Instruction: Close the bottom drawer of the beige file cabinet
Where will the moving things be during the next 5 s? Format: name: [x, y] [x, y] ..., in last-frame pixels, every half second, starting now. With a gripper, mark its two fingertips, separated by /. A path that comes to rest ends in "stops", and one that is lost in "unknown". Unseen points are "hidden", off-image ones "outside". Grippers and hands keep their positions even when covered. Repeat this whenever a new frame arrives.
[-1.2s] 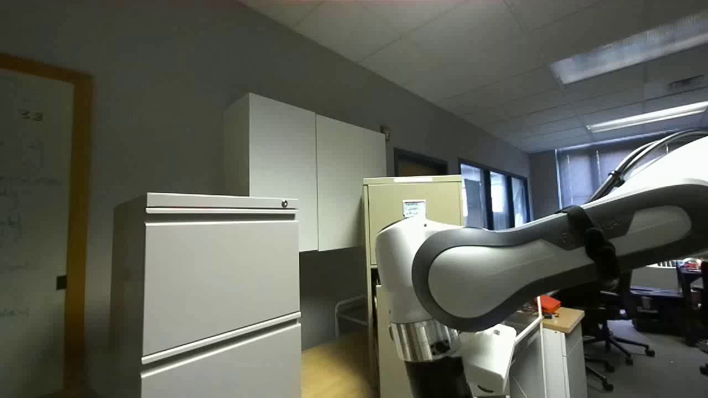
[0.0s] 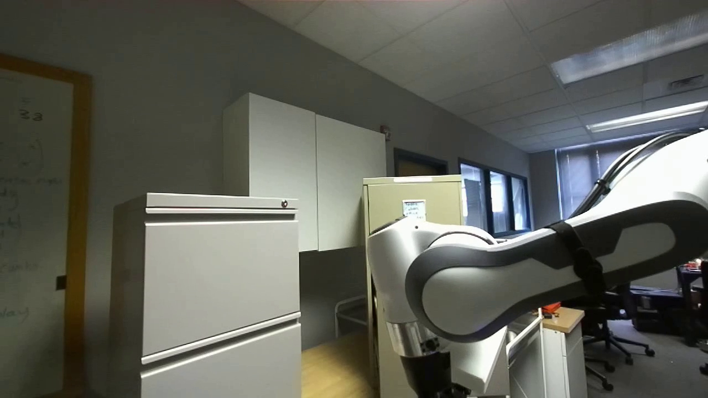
beige file cabinet drawer: [441, 339] [441, 338] [440, 337] [435, 331] [431, 324] [426, 318] [424, 315] [423, 314] [423, 314] [420, 309] [419, 308]
gripper: outside [442, 384]/outside [434, 353]/[434, 353] [409, 317]/[408, 317] [405, 315]/[405, 315] [405, 298]/[404, 298] [421, 279]/[420, 279] [415, 278]/[415, 278] [393, 297]/[393, 297] [392, 293]/[392, 293] [396, 287]/[396, 287]

